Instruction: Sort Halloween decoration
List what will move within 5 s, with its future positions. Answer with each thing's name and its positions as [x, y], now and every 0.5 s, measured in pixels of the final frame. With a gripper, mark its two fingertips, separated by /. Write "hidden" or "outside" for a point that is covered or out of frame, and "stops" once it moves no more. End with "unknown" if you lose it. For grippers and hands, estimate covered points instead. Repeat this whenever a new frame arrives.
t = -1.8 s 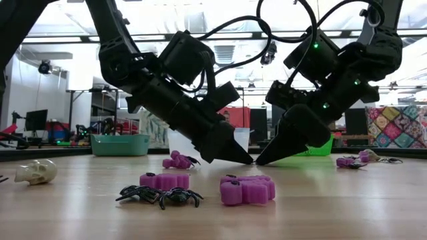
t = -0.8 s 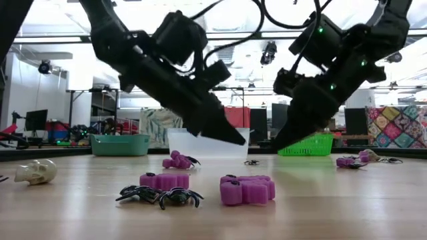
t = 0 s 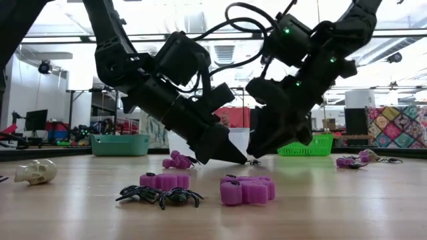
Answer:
robot's left gripper: [242, 163]/[242, 163] [247, 154]/[247, 154] [247, 166]/[247, 166] [245, 163]/[245, 163] [232, 154]/[232, 154] [246, 149]/[246, 149] [245, 152]/[247, 157] [243, 158]/[244, 161] [241, 164]/[241, 164] [243, 158]/[243, 158] [247, 156]/[247, 156]
robot's right gripper: [249, 154]/[254, 156] [263, 152]/[273, 157] [257, 152]/[268, 158] [263, 158]/[265, 156] [258, 168]/[257, 163] [257, 149]/[257, 147] [259, 150]/[259, 148] [259, 150]/[259, 148] [260, 150]/[260, 148] [262, 152]/[261, 149] [261, 159]/[257, 153]

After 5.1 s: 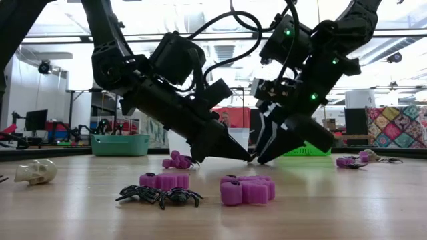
black toy spider: [252, 158] [252, 159] [253, 160] [254, 138] [283, 138] [307, 139] hidden hidden hidden hidden hidden
robot's left gripper: [247, 156]/[247, 156] [247, 154]/[247, 154] [246, 151]/[247, 153] [228, 122]/[230, 123] [208, 79]/[208, 78] [199, 78]/[200, 77] [194, 86]/[194, 85] [130, 100]/[130, 96] [55, 85]/[57, 77] [30, 100]/[35, 95] [54, 116]/[59, 115]
robot's right gripper: [259, 163]/[255, 157] [257, 162]/[255, 158] [257, 160]/[257, 160] [262, 133]/[262, 133] [288, 115]/[288, 115] [305, 130]/[306, 130] [298, 123]/[304, 123] [274, 86]/[277, 88] [274, 75]/[275, 78] [269, 70]/[270, 73] [269, 70]/[270, 73]

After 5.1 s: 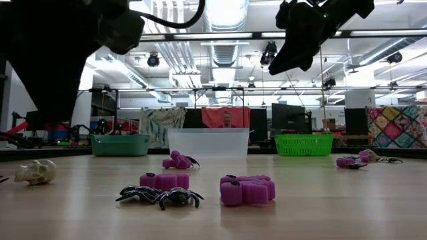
beige toy skull: [37, 172] [37, 172] [36, 172] [41, 164] [80, 122] [123, 92] [133, 115] hidden hidden hidden hidden
robot's left gripper: [56, 122]/[64, 120] [51, 155]/[63, 154] [43, 180]/[57, 180] [52, 177]/[55, 177] [94, 109]/[95, 109] [131, 82]/[133, 82] [133, 117]/[135, 117] [127, 129]/[132, 130] [137, 124]/[143, 124] [153, 100]/[157, 97] [144, 81]/[143, 72]
robot's right gripper: [269, 70]/[270, 73] [272, 73]/[272, 75] [271, 73]/[272, 75] [271, 73]/[272, 75] [271, 73]/[272, 75] [271, 72]/[271, 75] [270, 72]/[271, 74] [266, 68]/[267, 71] [268, 70]/[269, 73] [276, 83]/[277, 86] [270, 71]/[271, 75]

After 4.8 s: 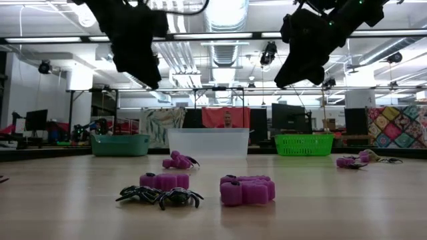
purple Halloween toy: [181, 159] [181, 159] [181, 159] [181, 159] [181, 159] [181, 159] [181, 159] [180, 159] [174, 151] [172, 130] [179, 125]
black toy spider: [190, 161] [190, 161] [190, 161] [190, 161] [190, 161] [190, 161] [190, 161] [190, 161] [197, 162] [204, 164] [207, 166]
robot's left gripper: [155, 87]/[157, 81] [108, 75]/[103, 62] [76, 80]/[64, 68] [49, 86]/[29, 74] [30, 76]/[2, 63] [48, 71]/[27, 60] [58, 68]/[41, 58] [61, 66]/[45, 57] [65, 65]/[51, 55] [66, 63]/[51, 53] [66, 62]/[52, 50]
robot's right gripper: [275, 82]/[276, 85] [259, 63]/[261, 68] [226, 88]/[228, 92] [192, 105]/[194, 107] [169, 112]/[172, 111] [172, 137]/[179, 133] [172, 151]/[181, 146] [171, 164]/[176, 161] [167, 146]/[168, 145] [164, 118]/[165, 118] [171, 112]/[171, 112]

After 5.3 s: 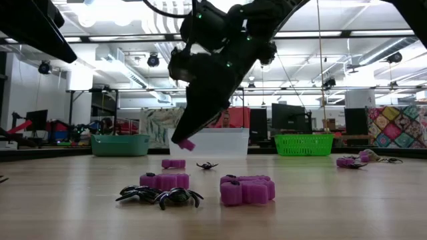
purple Halloween toy: [185, 143] [188, 160] [192, 160] [192, 160] hidden hidden hidden hidden hidden hidden hidden
robot's left gripper: [73, 59]/[61, 48] [74, 57]/[63, 46] [76, 55]/[65, 43] [80, 52]/[70, 39] [80, 52]/[70, 38] [81, 50]/[71, 35] [88, 49]/[81, 35] outside outside outside outside
robot's right gripper: [176, 139]/[176, 139] [176, 140]/[177, 141] [199, 153]/[200, 150] [194, 160]/[195, 159] [189, 111]/[189, 111] [218, 127]/[218, 127] [218, 129]/[221, 129] [224, 108]/[229, 109] [215, 70]/[218, 74] [214, 59]/[216, 63] [213, 57]/[215, 61]

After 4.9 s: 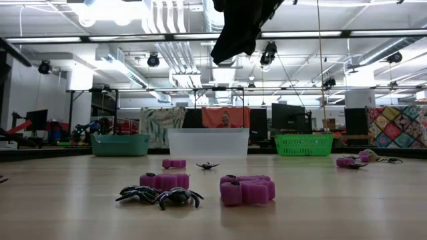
robot's left gripper: outside outside [30, 58]/[30, 58] outside outside outside outside outside outside outside outside
robot's right gripper: [213, 57]/[215, 61] [229, 67]/[229, 71] [238, 108]/[238, 110] [233, 107]/[234, 110] [233, 105]/[233, 109] [230, 103]/[230, 106] [227, 100]/[227, 103] [227, 101]/[227, 103] [228, 100]/[228, 102] [218, 77]/[218, 79] [195, 65]/[195, 67]

